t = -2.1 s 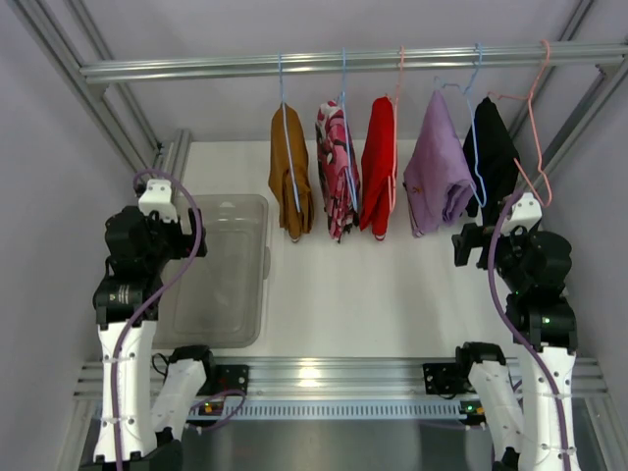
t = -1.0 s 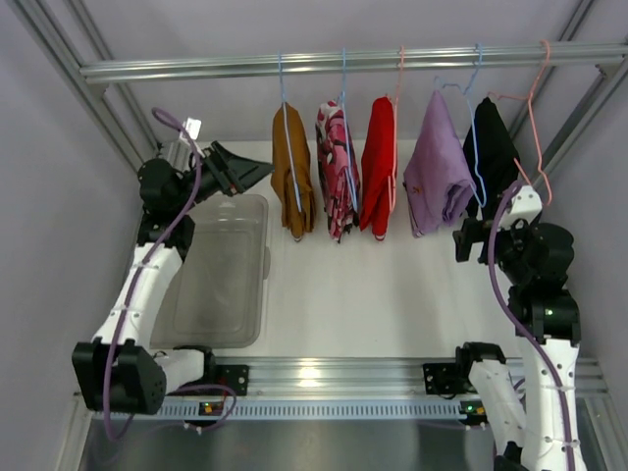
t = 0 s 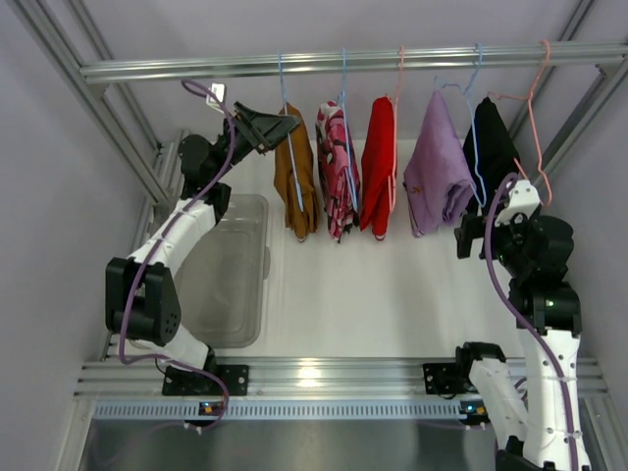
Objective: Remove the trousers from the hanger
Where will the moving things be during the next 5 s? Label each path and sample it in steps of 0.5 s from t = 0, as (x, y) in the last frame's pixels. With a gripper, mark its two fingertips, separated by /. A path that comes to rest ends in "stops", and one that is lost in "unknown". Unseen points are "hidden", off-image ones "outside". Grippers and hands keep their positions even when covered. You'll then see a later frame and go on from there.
brown trousers: (295, 173) (295, 171) (298, 168) (301, 172) (294, 157) (291, 175) (279, 180) (277, 181) (279, 182) (277, 178) (280, 176)
light blue wire hanger: (290, 140) (290, 139) (291, 136) (292, 137) (280, 128) (272, 154) (267, 162) (266, 163) (267, 163) (265, 160) (272, 158)
robot's left gripper: (298, 122)/(299, 117) (301, 120)/(301, 119) (304, 118)/(304, 117) (308, 118)/(307, 117) (297, 112)/(297, 111) (288, 140)/(288, 140) (282, 149)/(282, 148) (281, 146)/(282, 146) (282, 146)/(283, 145) (282, 142)/(282, 142) (273, 142)/(277, 141)
robot's right gripper: (456, 229)/(497, 222) (456, 229)/(497, 221) (457, 227)/(499, 219) (461, 221)/(505, 212) (460, 218)/(504, 207) (439, 182)/(466, 170) (357, 195)/(368, 183) (287, 196)/(296, 182) (251, 203)/(257, 189) (246, 198)/(247, 197) (255, 197)/(256, 197)

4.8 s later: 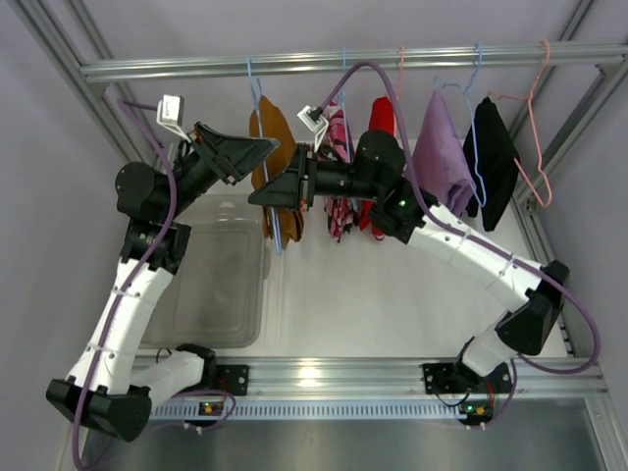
brown trousers: (276, 172) (290, 185) (311, 177) (312, 163) (301, 160) (292, 169) (286, 175) (291, 167) (291, 158) (278, 162) (267, 172)
light blue wire hanger: (264, 158) (289, 157) (306, 145) (301, 128) (287, 124) (276, 129) (273, 136) (277, 137) (282, 140) (287, 143) (288, 146)
robot's left gripper: (276, 140)/(277, 139) (264, 142)/(272, 144) (231, 179)/(260, 202) (238, 203)/(268, 231) (246, 189)/(276, 216) (246, 185)/(276, 209) (253, 184)/(278, 202) (259, 171)/(281, 185) (270, 164)/(281, 172) (268, 168)/(269, 168) (256, 170)/(256, 170)
robot's right gripper: (249, 197)/(249, 197) (271, 190)/(271, 190) (286, 174)/(287, 174) (280, 157)/(280, 157) (261, 152)/(261, 152) (249, 161)/(250, 161) (247, 169)/(247, 169) (252, 173)/(252, 173) (257, 176)/(257, 176) (279, 184)/(280, 183) (281, 186)/(281, 186)

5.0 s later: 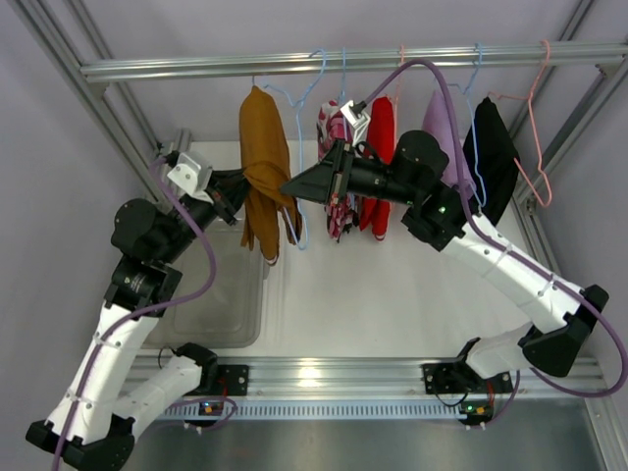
brown trousers: (267, 172) (261, 195) (236, 186) (180, 163) (150, 177) (180, 240) (223, 263) (234, 261) stops
light blue wire hanger: (287, 146) (284, 155) (275, 160) (282, 182) (287, 171) (302, 155) (316, 146) (322, 145) (319, 141) (304, 140) (289, 127)
robot's left gripper: (256, 170)/(256, 170) (246, 174)/(247, 175) (208, 150)/(209, 151) (141, 110)/(142, 110) (119, 129)/(120, 130) (139, 205)/(140, 205) (218, 231)/(218, 231) (189, 233)/(202, 235) (180, 188)/(219, 203) (173, 186)/(214, 198) (174, 195)/(215, 207)
robot's right gripper: (281, 186)/(281, 186) (289, 205)/(289, 205) (294, 213)/(294, 213) (298, 217)/(299, 217) (306, 209)/(306, 209) (324, 191)/(324, 191) (333, 187)/(333, 186) (339, 185)/(340, 185) (327, 173)/(327, 173) (305, 171)/(305, 171) (288, 160)/(288, 160)

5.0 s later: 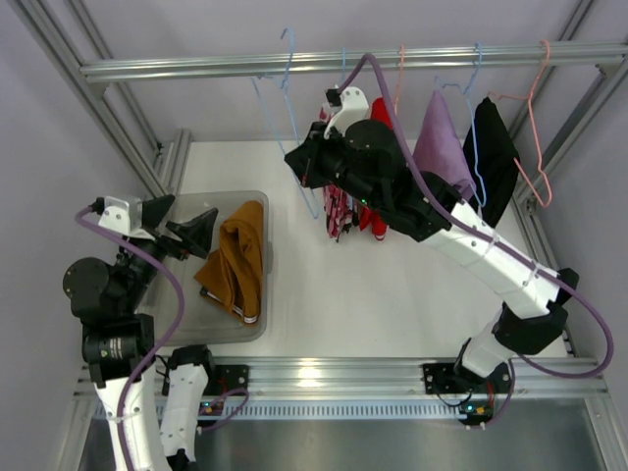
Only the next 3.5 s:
light blue wire hanger: (287, 126) (274, 128) (272, 130) (271, 128) (277, 129) stops
robot's left gripper: (174, 195)/(215, 207) (171, 194)/(212, 205) (168, 196)/(210, 206) (170, 197)/(211, 207) (170, 197)/(211, 207) (173, 197)/(214, 207) (182, 200)/(218, 204) (157, 207)/(199, 208)
robot's right gripper: (287, 157)/(287, 157) (272, 157)/(272, 157) (270, 160)/(271, 160) (270, 154)/(271, 154) (272, 152)/(274, 151) (254, 175)/(290, 170) (327, 165)/(366, 145) (458, 185)/(508, 173)

